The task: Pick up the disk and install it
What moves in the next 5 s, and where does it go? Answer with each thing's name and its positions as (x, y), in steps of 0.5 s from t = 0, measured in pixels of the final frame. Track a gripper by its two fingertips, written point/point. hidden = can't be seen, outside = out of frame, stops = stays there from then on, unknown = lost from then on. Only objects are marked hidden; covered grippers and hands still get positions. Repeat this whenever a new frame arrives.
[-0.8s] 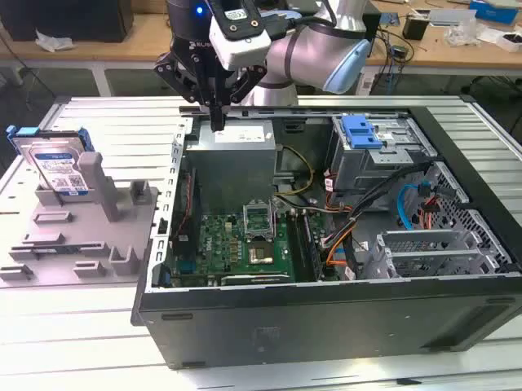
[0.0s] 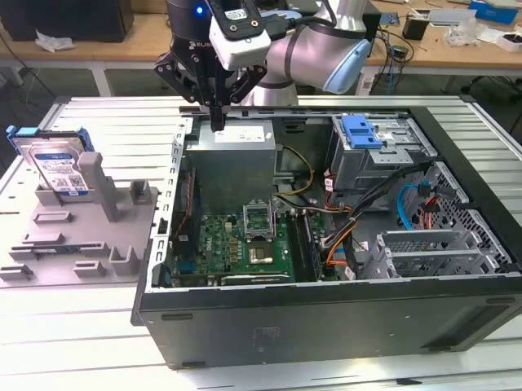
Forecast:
gripper: (217, 129)/(217, 129) (217, 129)/(217, 129) (201, 129)/(200, 129) (180, 128)/(179, 128) (161, 126)/(160, 126) (142, 123)/(141, 123) (125, 120)/(125, 120) (109, 118)/(109, 118) (97, 115)/(96, 115) (85, 114)/(84, 114) (73, 111)/(72, 111)

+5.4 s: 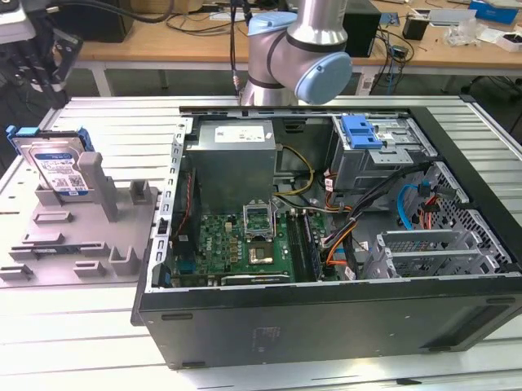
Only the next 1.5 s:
gripper: (60, 109)/(60, 109) (48, 107)/(48, 107) (38, 105)/(38, 105) (30, 103)/(29, 103)

